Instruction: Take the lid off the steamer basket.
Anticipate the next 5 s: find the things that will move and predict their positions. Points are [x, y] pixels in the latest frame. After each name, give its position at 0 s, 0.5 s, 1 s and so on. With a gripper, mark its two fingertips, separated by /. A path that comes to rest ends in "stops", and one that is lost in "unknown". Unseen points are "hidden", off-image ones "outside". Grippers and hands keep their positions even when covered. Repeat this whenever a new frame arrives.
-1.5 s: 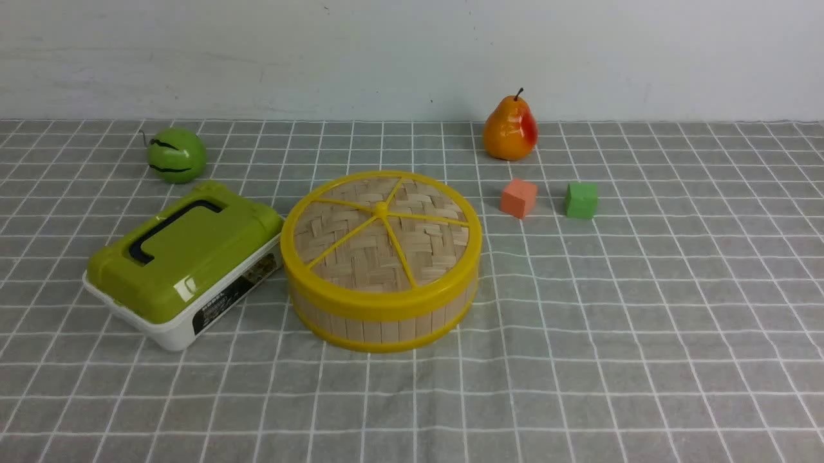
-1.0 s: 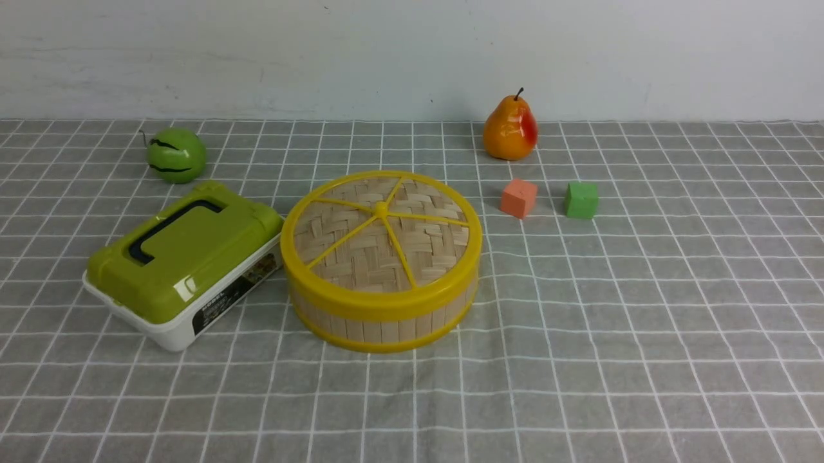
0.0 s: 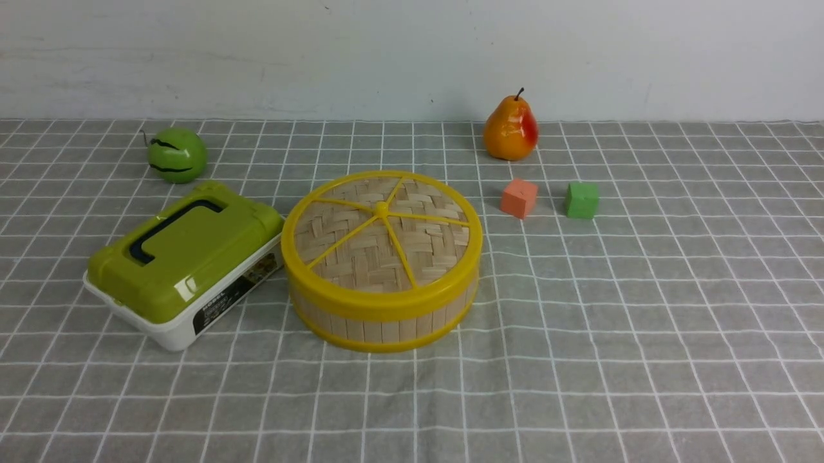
yellow-rimmed woven bamboo steamer lid: [382, 240] [382, 240] [382, 240] [382, 240] [382, 240] [382, 240] [382, 240] [382, 240] [382, 240] [398, 177] [555, 103]
robot's right gripper: outside outside outside outside [789, 121]/[790, 121] [475, 152]/[479, 150] [372, 193]/[420, 170] [364, 210]/[395, 196] [374, 206]/[382, 203] [390, 131]/[399, 128] [532, 51]/[543, 45]

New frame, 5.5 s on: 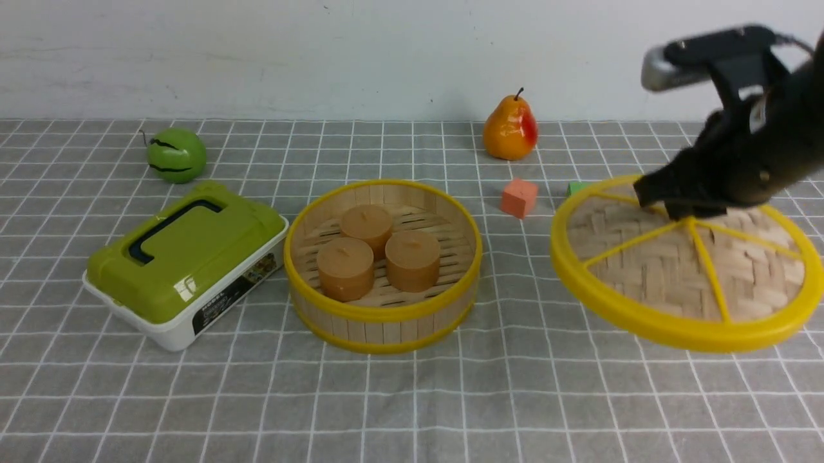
yellow-rimmed woven bamboo steamer lid: [688, 260] [653, 293] [633, 310] stops
robot's right gripper: [669, 189]/[680, 186] [639, 224]/[649, 222] [614, 261]/[651, 258] [748, 163]/[764, 159] outside outside outside outside outside stops

